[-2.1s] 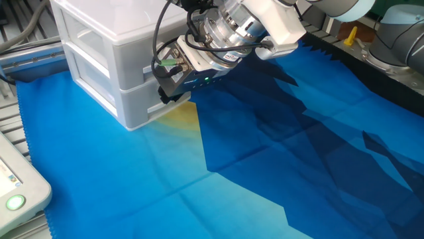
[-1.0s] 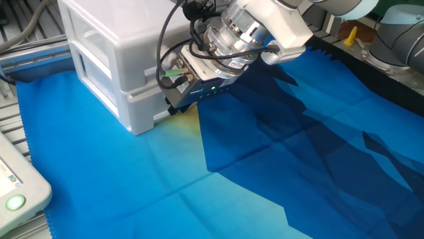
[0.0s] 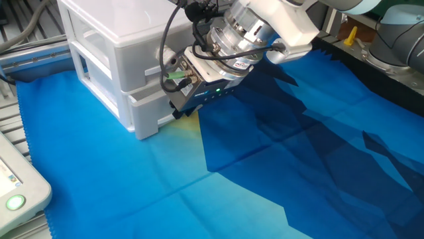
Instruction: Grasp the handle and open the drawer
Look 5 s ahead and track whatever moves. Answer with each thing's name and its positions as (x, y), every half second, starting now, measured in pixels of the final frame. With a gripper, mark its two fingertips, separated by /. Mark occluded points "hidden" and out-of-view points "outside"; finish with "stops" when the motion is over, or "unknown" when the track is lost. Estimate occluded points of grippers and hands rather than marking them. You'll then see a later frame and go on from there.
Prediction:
white plastic drawer: (136, 80) (139, 83) (142, 85) (145, 88) (147, 90) (149, 92) (150, 93) (150, 92) (149, 92) (152, 93) (153, 94)
black two-finger gripper: (176, 118)/(187, 113) (181, 122)/(192, 117) (185, 125)/(196, 120) (188, 127)/(200, 123) (192, 130)/(203, 125) (195, 132)/(206, 127) (197, 133)/(208, 129) (195, 133)/(207, 128) (195, 132)/(207, 128) (199, 135)/(210, 130) (201, 136)/(212, 132)

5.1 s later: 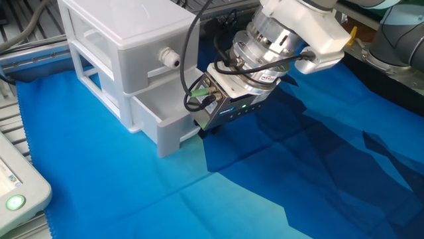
black two-finger gripper: (201, 137)/(213, 132) (202, 138)/(213, 133) (203, 138)/(214, 134) (205, 139)/(216, 135) (208, 140)/(217, 137) (211, 141)/(219, 140) (209, 143)/(218, 140) (205, 146)/(215, 141) (202, 146)/(213, 139) (201, 138)/(213, 132) (202, 130)/(213, 126)

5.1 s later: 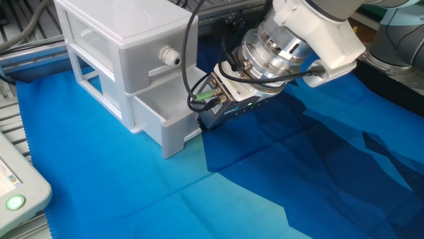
white plastic drawer: (155, 95) (155, 94) (154, 94) (158, 95) (160, 97) (164, 100) (168, 102) (171, 104) (174, 106) (176, 108) (178, 110)
white plastic drawer cabinet: (129, 58) (129, 58) (130, 59) (131, 59) (131, 60) (133, 60) (136, 61) stops
black two-finger gripper: (202, 129)/(213, 125) (201, 126)/(212, 124) (201, 127)/(212, 125) (206, 131)/(217, 128) (211, 132)/(222, 128) (215, 136)/(226, 132) (219, 142)/(230, 138) (222, 144)/(233, 140) (225, 146)/(236, 143) (228, 148)/(239, 145) (230, 150)/(241, 147)

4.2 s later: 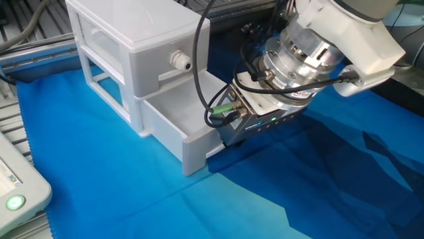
white plastic drawer: (175, 107) (177, 109) (179, 110) (181, 112) (183, 114) (186, 116) (187, 117) (189, 118) stops
black two-finger gripper: (227, 147)/(237, 143) (229, 149)/(239, 146) (231, 151)/(242, 148) (233, 154)/(245, 150) (235, 155)/(246, 152) (239, 158)/(250, 154) (241, 159)/(252, 156) (243, 160)/(254, 157) (244, 161)/(256, 158) (244, 162)/(256, 159) (242, 170)/(254, 164)

